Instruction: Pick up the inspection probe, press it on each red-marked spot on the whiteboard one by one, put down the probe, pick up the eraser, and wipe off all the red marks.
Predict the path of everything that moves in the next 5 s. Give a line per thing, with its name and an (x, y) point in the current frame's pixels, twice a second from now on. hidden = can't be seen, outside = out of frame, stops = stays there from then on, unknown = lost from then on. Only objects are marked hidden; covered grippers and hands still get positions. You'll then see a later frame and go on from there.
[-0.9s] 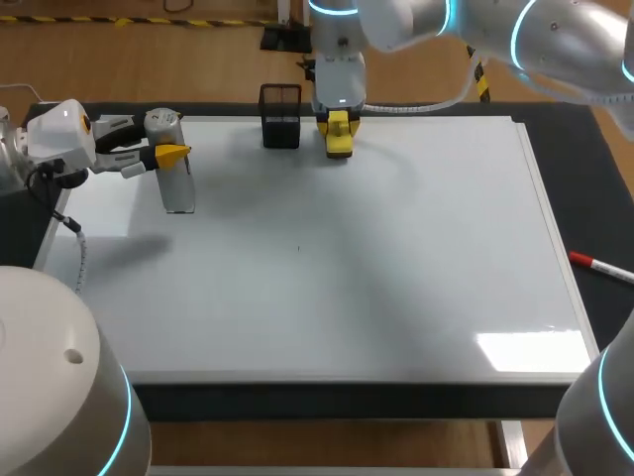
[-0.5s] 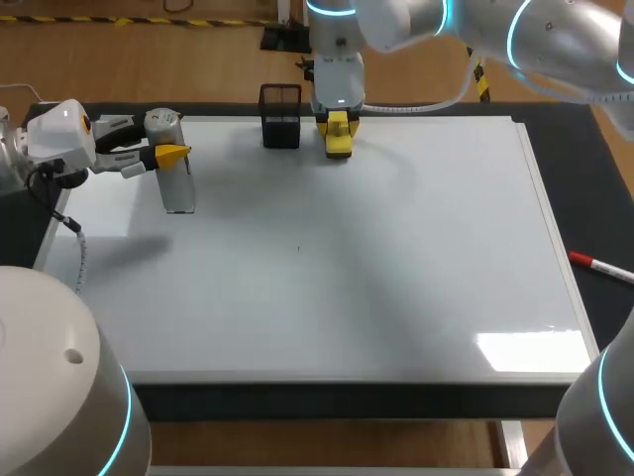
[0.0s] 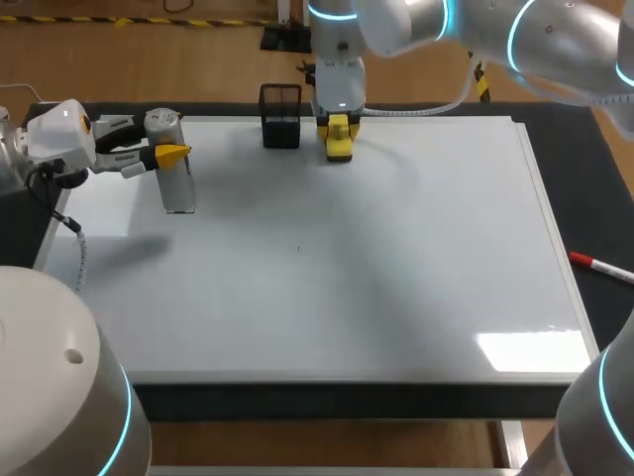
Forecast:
silver inspection probe: (171, 162) (171, 162) (171, 162) (171, 162) (171, 162) (171, 162) (171, 162) (193, 133) (214, 81) (241, 62) (268, 43)
robot's left gripper: (175, 131) (175, 131) (175, 131) (175, 131) (175, 131) (175, 131) (175, 131) (196, 103) (219, 52) (253, 20) (275, 14)
robot's right gripper: (340, 135) (343, 132) (357, 118) (375, 91) (393, 62) (410, 52) stops

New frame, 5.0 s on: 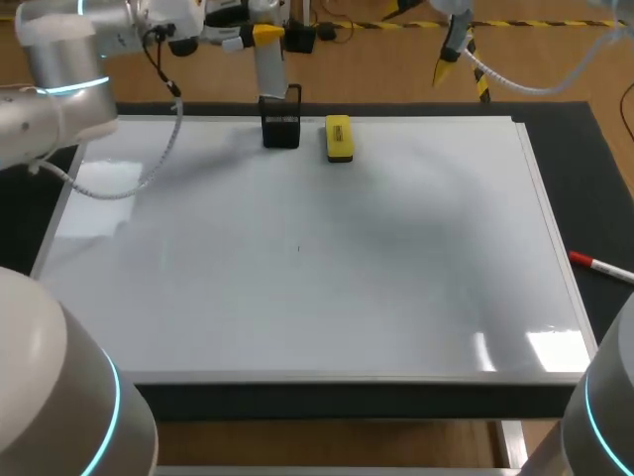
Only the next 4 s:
silver inspection probe: (268, 43) (272, 51) (275, 59) (278, 66) (278, 75) (277, 82) (278, 88) (279, 91) (279, 95)
robot's left gripper: (275, 14) (286, 19) (287, 27) (284, 35) (283, 42) (283, 51) (284, 56) (284, 59) (277, 54)

